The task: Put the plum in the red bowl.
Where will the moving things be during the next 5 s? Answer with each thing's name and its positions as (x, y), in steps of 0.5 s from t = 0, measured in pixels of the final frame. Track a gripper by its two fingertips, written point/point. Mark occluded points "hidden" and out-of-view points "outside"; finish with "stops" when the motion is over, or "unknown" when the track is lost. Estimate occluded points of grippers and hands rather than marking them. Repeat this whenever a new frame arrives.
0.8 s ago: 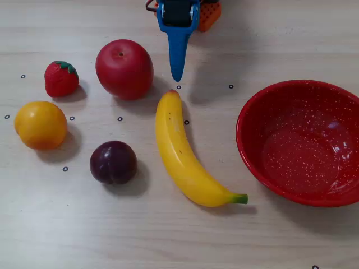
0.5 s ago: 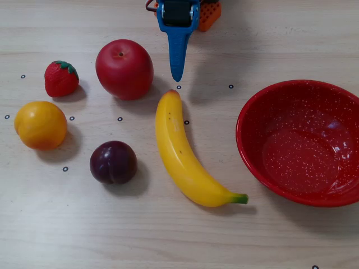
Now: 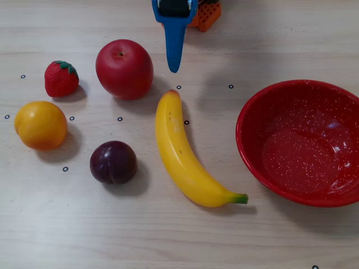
dark purple plum: (113, 163) (113, 163) (113, 163) (113, 163) (113, 163) (114, 161) (115, 157) (115, 156) (115, 156) (116, 153) (114, 152)
blue robot gripper: (174, 72)/(174, 69) (147, 73)/(148, 71) (132, 111)/(135, 94) (117, 149)/(123, 117) (103, 187)/(110, 140) (106, 190)/(111, 137) (108, 194)/(112, 137) (109, 194)/(112, 137) (114, 191)/(112, 136) (119, 186)/(111, 134) (118, 183)/(109, 133)

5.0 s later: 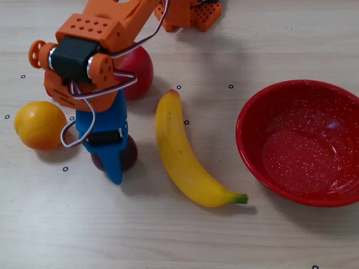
dark purple plum: (114, 152) (104, 152) (224, 91) (276, 103) (310, 122) (281, 160) (299, 168) (295, 169) (290, 168) (295, 172) (297, 173)
blue robot gripper: (118, 183)/(109, 133) (105, 187)/(105, 134) (248, 125)/(215, 74) (304, 133)/(262, 87) (347, 142)/(300, 102) (326, 143)/(295, 115) (248, 80)/(243, 75) (194, 45)/(194, 43) (180, 57)/(180, 55) (180, 76)/(180, 73) (181, 80)/(181, 77)

